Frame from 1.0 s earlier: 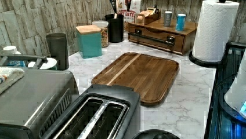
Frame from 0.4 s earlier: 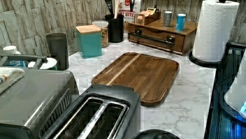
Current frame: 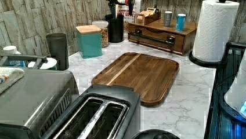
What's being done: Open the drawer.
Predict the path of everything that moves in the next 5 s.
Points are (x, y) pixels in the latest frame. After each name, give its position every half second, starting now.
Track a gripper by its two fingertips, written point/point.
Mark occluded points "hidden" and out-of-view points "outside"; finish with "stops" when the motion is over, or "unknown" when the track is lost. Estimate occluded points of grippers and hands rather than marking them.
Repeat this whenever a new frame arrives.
black robot gripper: (114, 18)/(130, 16) (127, 18)/(141, 15) (140, 18)/(152, 15) (146, 21)/(157, 16) (144, 22)/(153, 15) (139, 24)/(149, 18) (138, 32)/(148, 25) (141, 40)/(151, 33) (143, 45)/(153, 37) (142, 50)/(152, 42) (141, 51)/(150, 43)

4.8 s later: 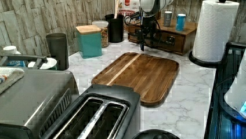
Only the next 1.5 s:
wooden drawer with black pipe handle: (160, 34) (158, 35) (154, 38) (147, 41)
black robot gripper: (143, 51)/(151, 43) (138, 50)/(148, 43) (132, 53)/(143, 45) (123, 58)/(136, 49)

